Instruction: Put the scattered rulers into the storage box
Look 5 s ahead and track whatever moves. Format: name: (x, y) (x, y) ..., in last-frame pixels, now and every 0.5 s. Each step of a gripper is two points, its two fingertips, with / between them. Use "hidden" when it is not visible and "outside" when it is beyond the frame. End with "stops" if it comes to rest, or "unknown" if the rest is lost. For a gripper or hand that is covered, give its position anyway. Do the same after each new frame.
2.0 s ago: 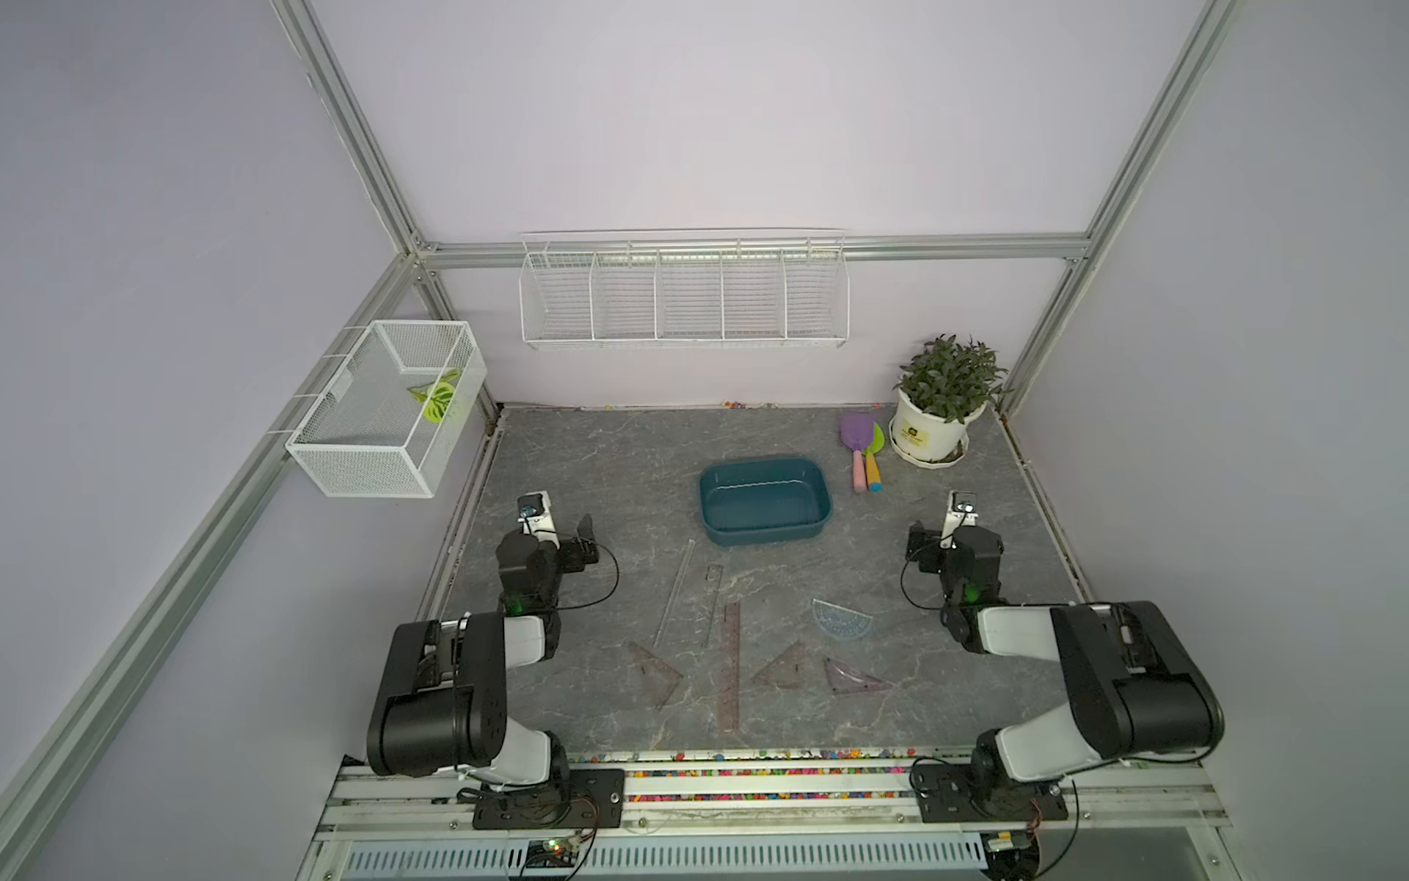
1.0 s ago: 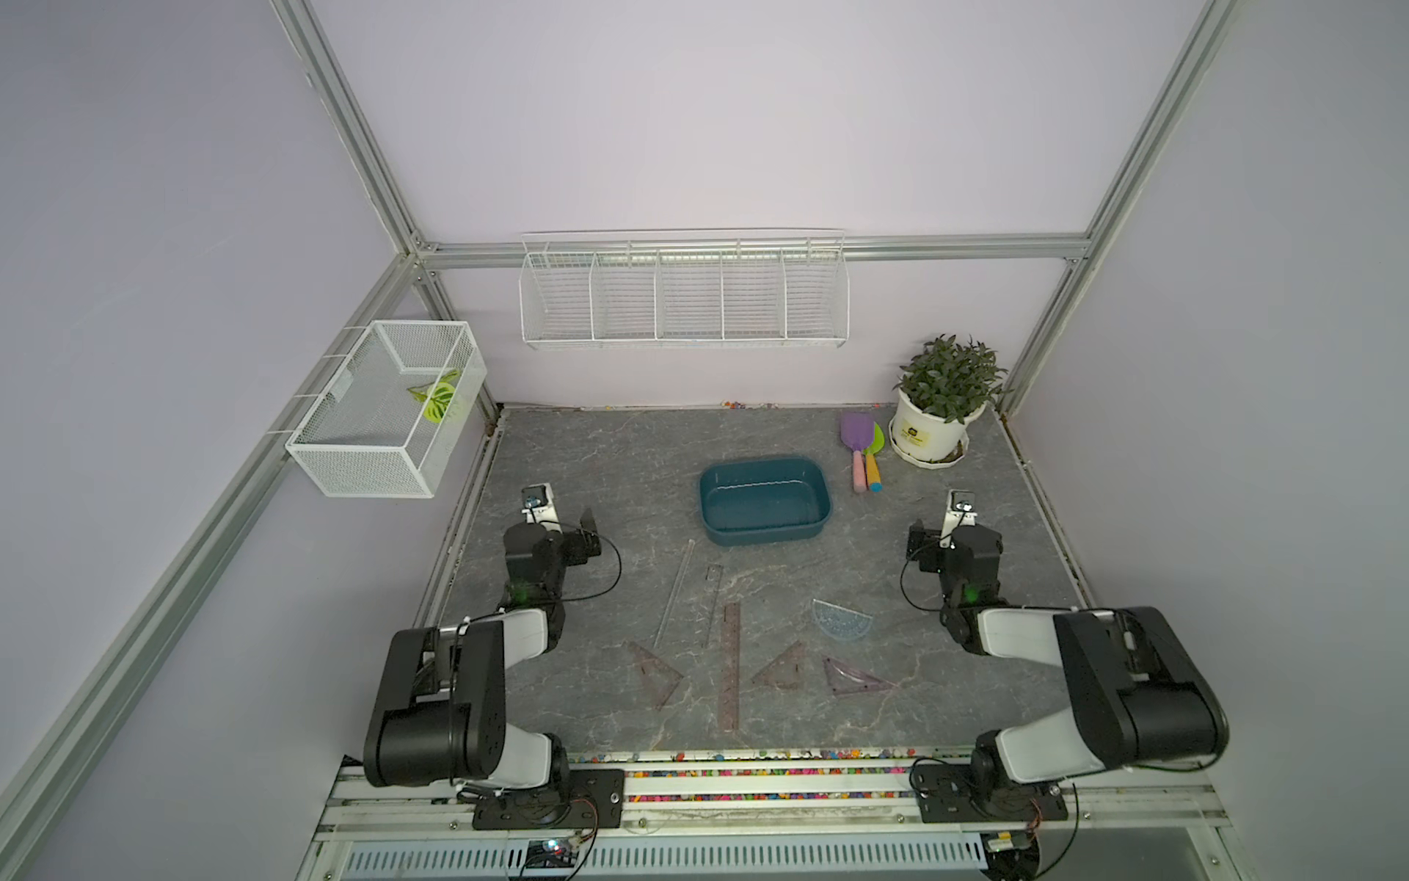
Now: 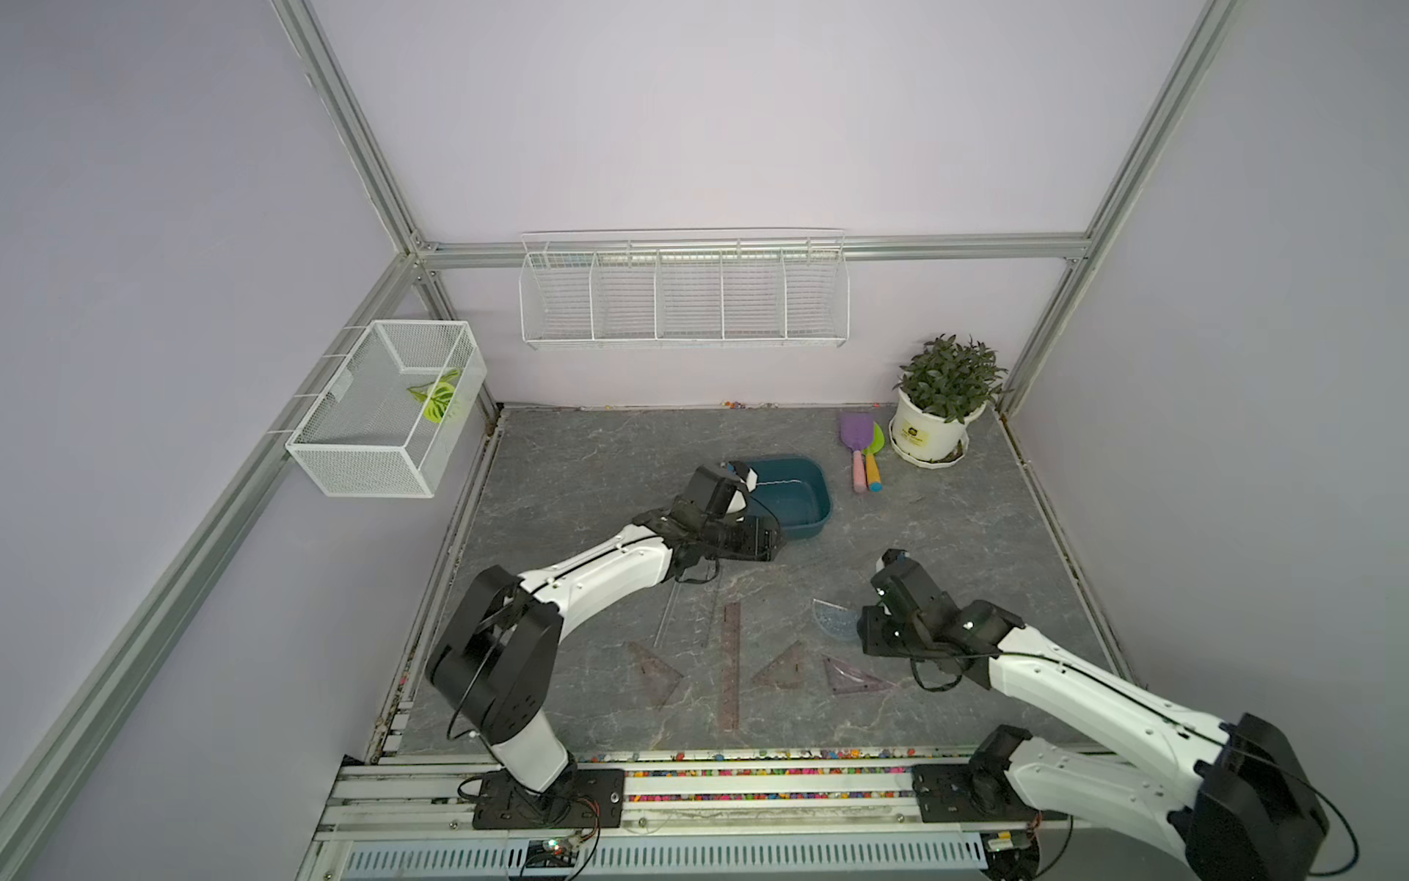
blue transparent protractor: (841, 619) (841, 619) (832, 617) (825, 614) (818, 612) (812, 610) (808, 605) stops
left gripper: (777, 529)/(775, 553) (799, 562)/(795, 579) (801, 571)/(795, 585) (801, 583)/(796, 595) (801, 596)/(796, 607) (803, 610)/(798, 620) (810, 606)/(799, 617) (814, 597)/(799, 610) (813, 592)/(797, 603) stops
right gripper: (863, 614)/(861, 641) (845, 637)/(845, 656) (834, 622)/(836, 640) (830, 618)/(832, 637) (827, 617)/(829, 637) (827, 621)/(829, 639) (825, 614)/(828, 631) (823, 605)/(826, 622) stops

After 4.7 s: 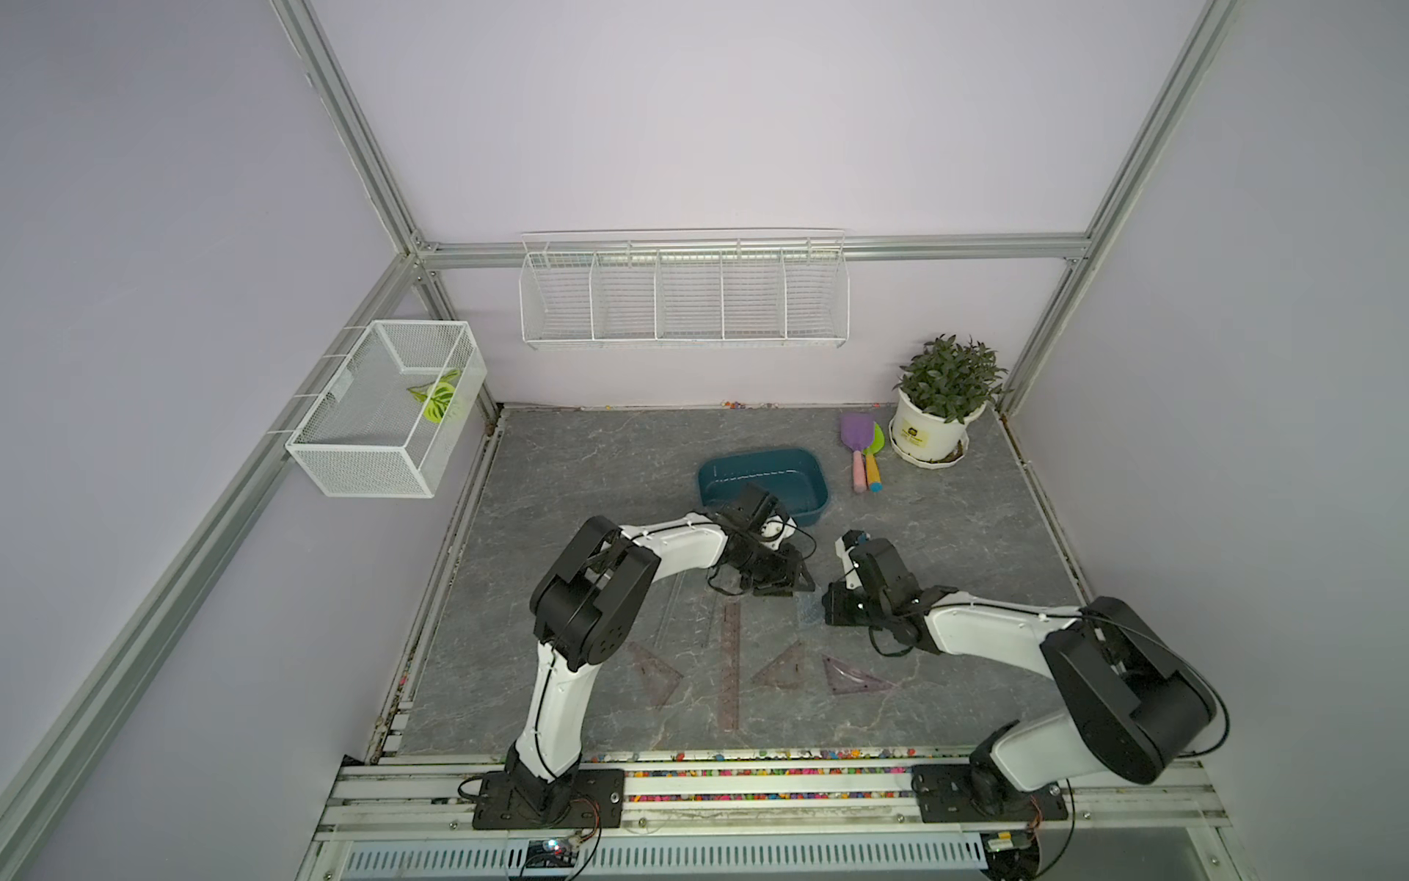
blue transparent protractor: (804, 599) (801, 598) (798, 539) (796, 457) (794, 468) (792, 477) (790, 485) stops
left gripper: (812, 586)/(797, 595) (807, 586)/(798, 593) (798, 529)/(795, 536) (789, 449)/(787, 458) (788, 461)/(785, 470) (788, 467)/(783, 479) (788, 473)/(782, 486) (790, 463)/(782, 479) (790, 503)/(783, 523) (782, 548)/(768, 564) (782, 550)/(768, 565)
right gripper: (823, 599)/(828, 617) (834, 595)/(839, 614) (844, 590)/(848, 609) (848, 583)/(853, 601) (847, 579)/(854, 597) (846, 579)/(853, 597) (845, 579)/(852, 597) (843, 583)/(850, 600) (806, 634)/(817, 649) (773, 686)/(780, 697) (770, 658)/(777, 670)

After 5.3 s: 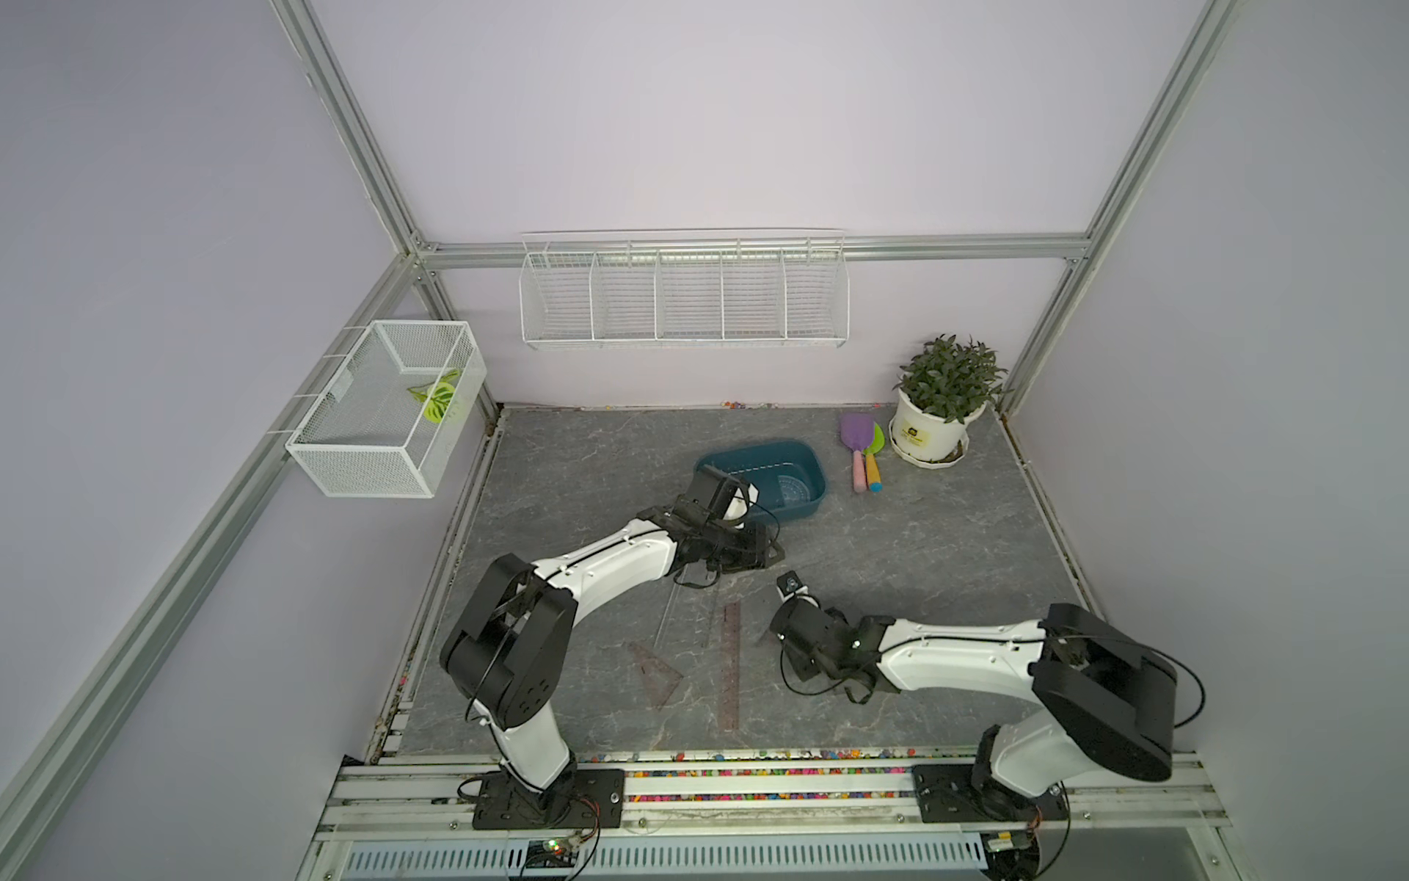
left gripper: (782, 553)/(768, 566) (786, 564)/(771, 575) (791, 587)/(771, 596) (798, 592)/(780, 601) (820, 586)/(802, 595) (819, 586)/(801, 595) (796, 588)/(779, 597) stops
right gripper: (779, 637)/(786, 650) (804, 614)/(808, 630) (817, 608)/(821, 626) (817, 611)/(822, 628) (821, 618)/(827, 634) (811, 619)/(820, 632) stops

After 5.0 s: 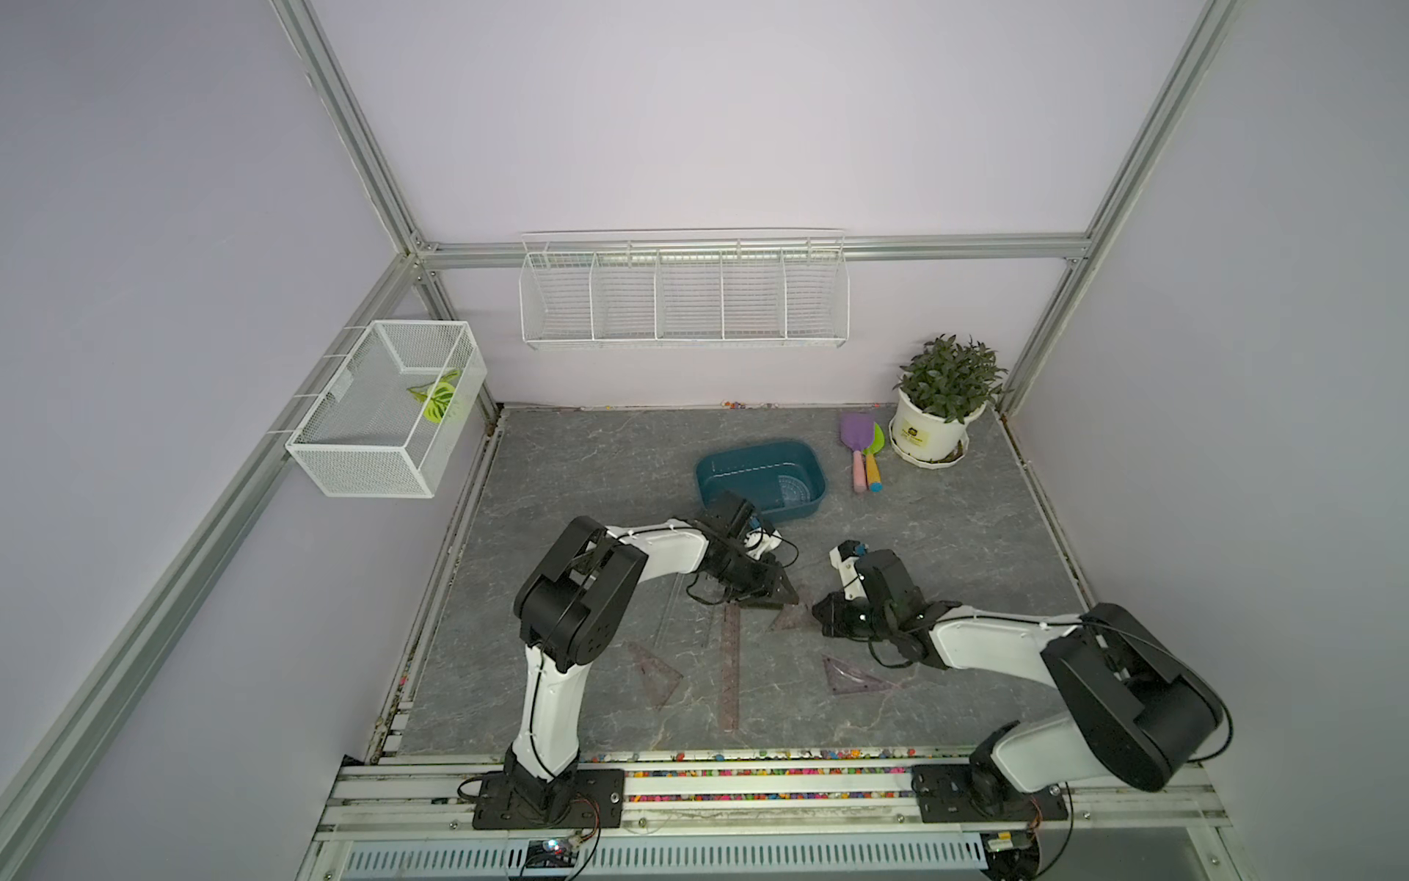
brown triangle ruler: (793, 612) (792, 612) (791, 612) (790, 612) (790, 613) (790, 614) (791, 615) (793, 617) (793, 614) (782, 568) (755, 458)
left gripper: (797, 599)/(782, 608) (797, 599)/(781, 608) (797, 601)/(780, 610) (794, 604)/(777, 613) (793, 606)/(774, 614) (791, 608)/(771, 616) (791, 611)/(775, 618) (797, 617)/(786, 626) (794, 617)/(787, 624) (780, 570)/(776, 577) (748, 454)/(744, 460)
right gripper: (810, 608)/(819, 621) (811, 606)/(818, 619) (806, 606)/(814, 619) (802, 606)/(810, 619) (804, 606)/(811, 618) (805, 606)/(812, 617) (806, 606)/(812, 617) (806, 606)/(812, 619) (826, 611)/(833, 626) (838, 606)/(844, 622) (834, 586)/(841, 603)

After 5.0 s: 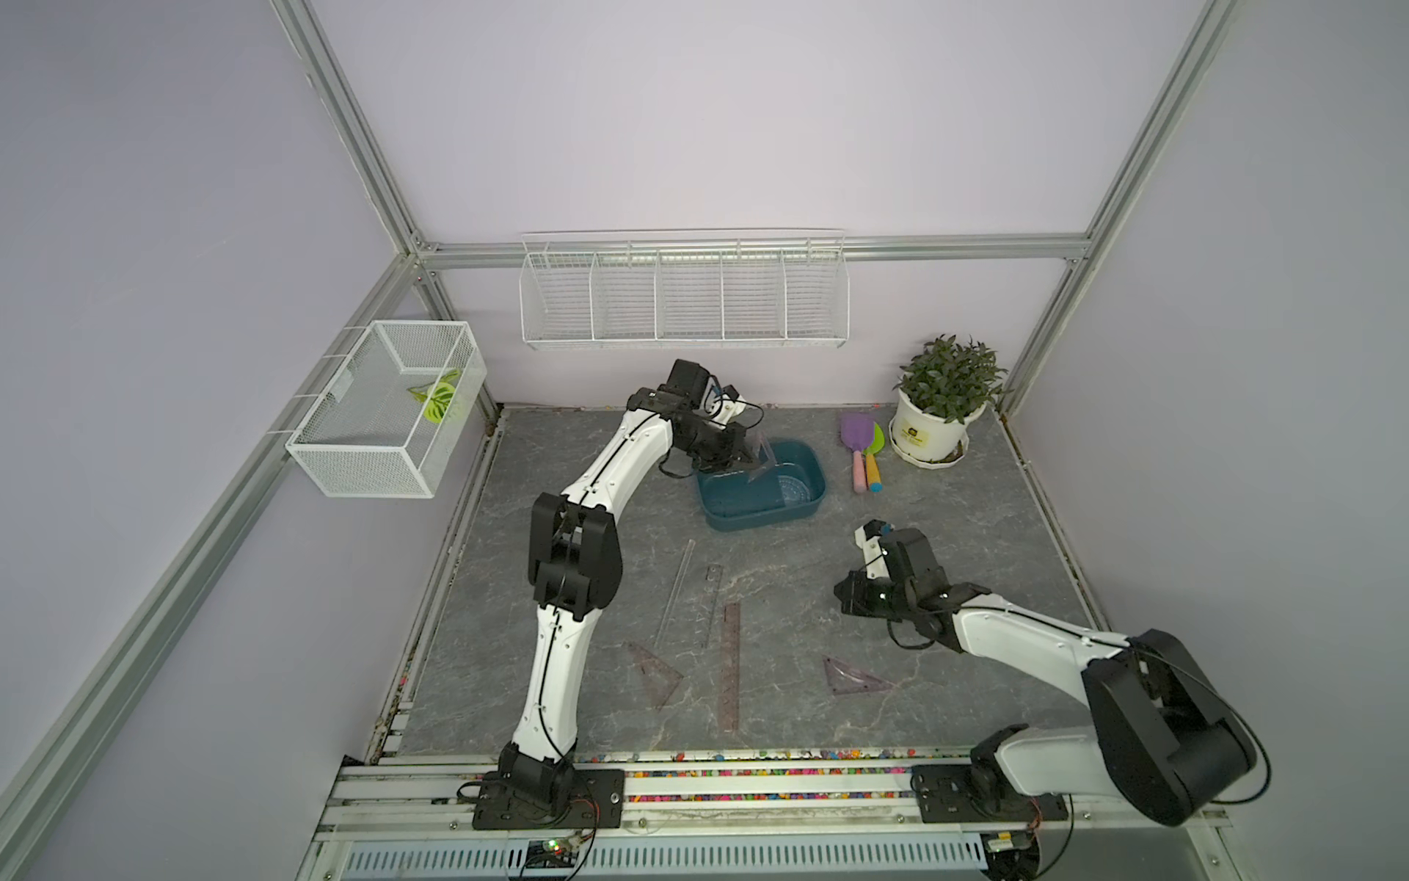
brown triangle ruler: (755, 458) (740, 469) (740, 482) (743, 489) stops
purple triangle ruler: (850, 678) (850, 678) (850, 678) (850, 678) (850, 678) (850, 678) (850, 678) (850, 678) (836, 669) (824, 654) (819, 641)
left gripper: (748, 454)/(744, 460) (737, 474)/(733, 480) (737, 487)/(733, 493) (743, 490)/(735, 500) (741, 474)/(728, 483) (779, 487)/(771, 511) (797, 566)/(779, 579) (799, 564)/(782, 575) (798, 570)/(780, 581) (795, 578)/(777, 586) (795, 584)/(778, 592)
right gripper: (834, 586)/(841, 603) (828, 590)/(837, 606) (826, 590)/(834, 606) (826, 590)/(834, 606) (827, 589)/(836, 606) (837, 637)/(848, 659) (859, 703)/(867, 722) (848, 698)/(856, 716) (837, 682)/(844, 699) (826, 661)/(831, 679) (820, 643)/(826, 661)

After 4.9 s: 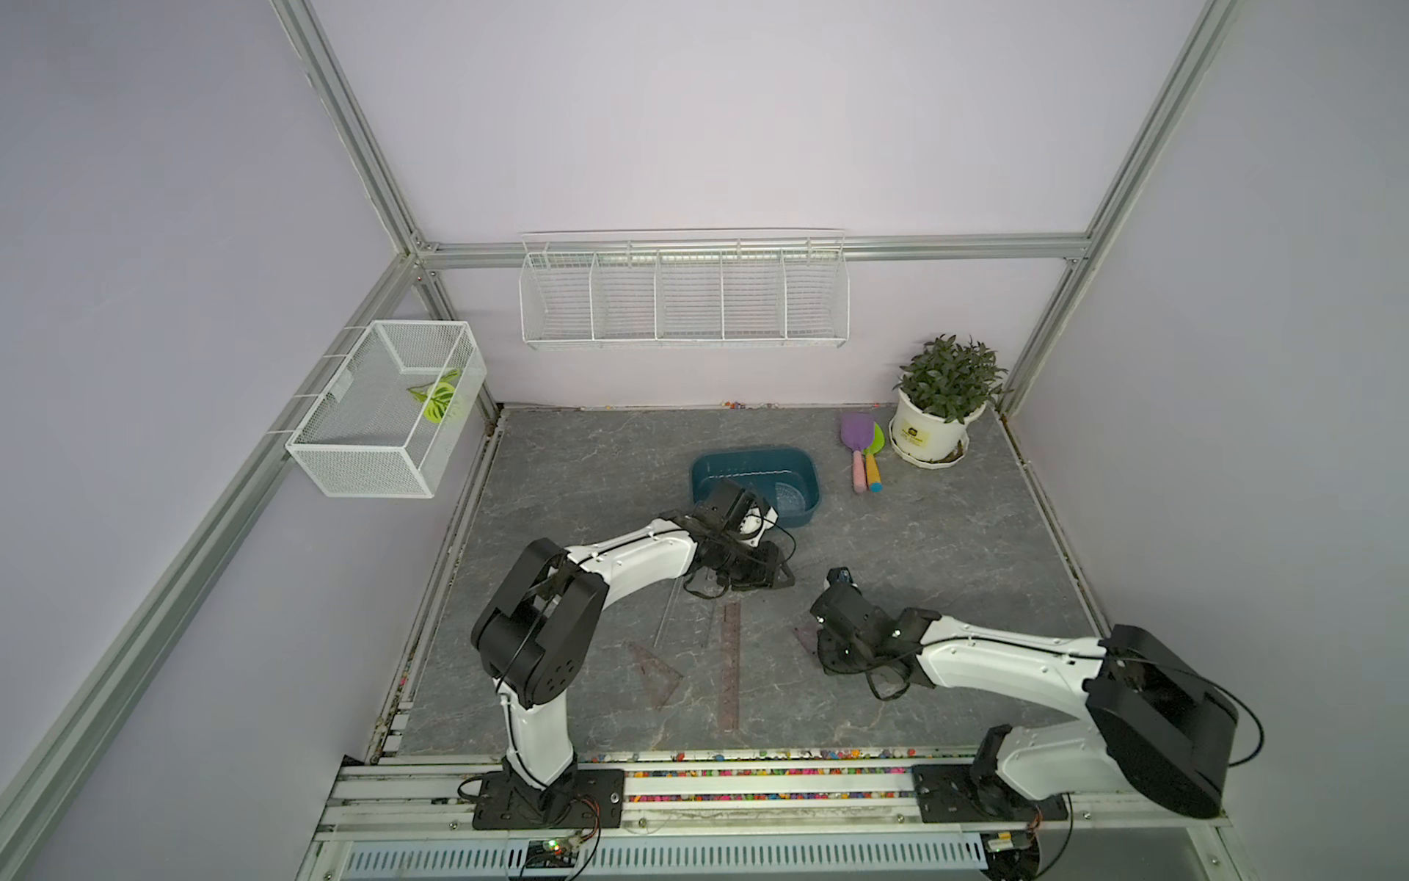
left gripper: (795, 579)/(777, 588) (797, 597)/(779, 603) (799, 611)/(784, 618) (802, 617)/(784, 624) (805, 618)/(788, 626) (808, 620)/(792, 628) (811, 621)/(796, 630) (815, 618)/(804, 627) (819, 616)/(811, 625) stops
right gripper: (819, 645)/(826, 663) (823, 637)/(828, 654) (821, 624)/(825, 639) (817, 615)/(819, 631) (818, 619)/(821, 635) (820, 622)/(822, 639) (821, 625)/(824, 643) (820, 622)/(825, 640) (824, 622)/(829, 641) (832, 625)/(837, 644) (833, 629)/(839, 649)

